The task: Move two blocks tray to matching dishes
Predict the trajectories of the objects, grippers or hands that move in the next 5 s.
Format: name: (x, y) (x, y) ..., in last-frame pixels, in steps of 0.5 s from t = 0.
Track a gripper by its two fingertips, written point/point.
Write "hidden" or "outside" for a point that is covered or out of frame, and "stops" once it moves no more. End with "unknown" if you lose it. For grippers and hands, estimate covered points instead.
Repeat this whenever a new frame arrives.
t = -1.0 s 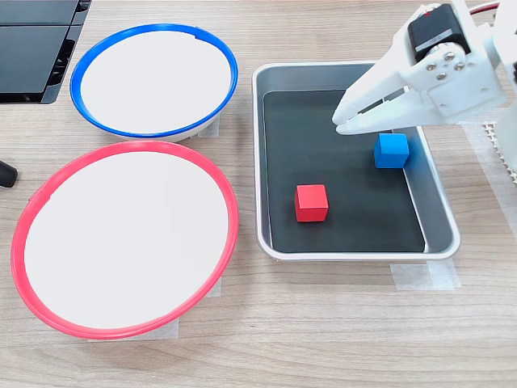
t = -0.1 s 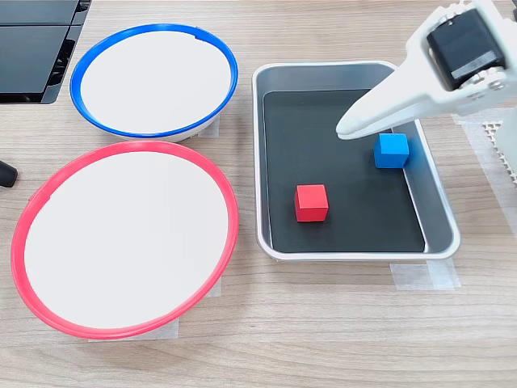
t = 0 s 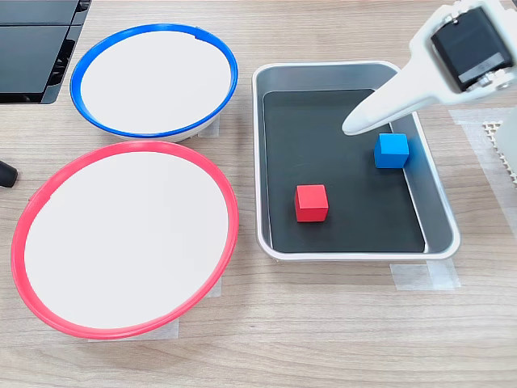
blue block: (391, 150) (391, 150) (384, 141) (230, 74) (162, 86) (143, 99) stops
red block: (311, 203) (311, 203) (311, 203) (311, 203) (311, 203) (311, 203) (311, 203) (208, 172) (145, 235) (134, 257) (132, 262)
gripper: (355, 118)/(355, 118) (394, 100)/(405, 128) (384, 129)/(390, 147) (251, 73)/(247, 81) (186, 79)/(170, 98) (307, 132)/(307, 135) (307, 189)/(308, 224) (238, 161)/(233, 171) (137, 209)/(120, 225) (176, 77)/(175, 77) (322, 111)/(322, 111)

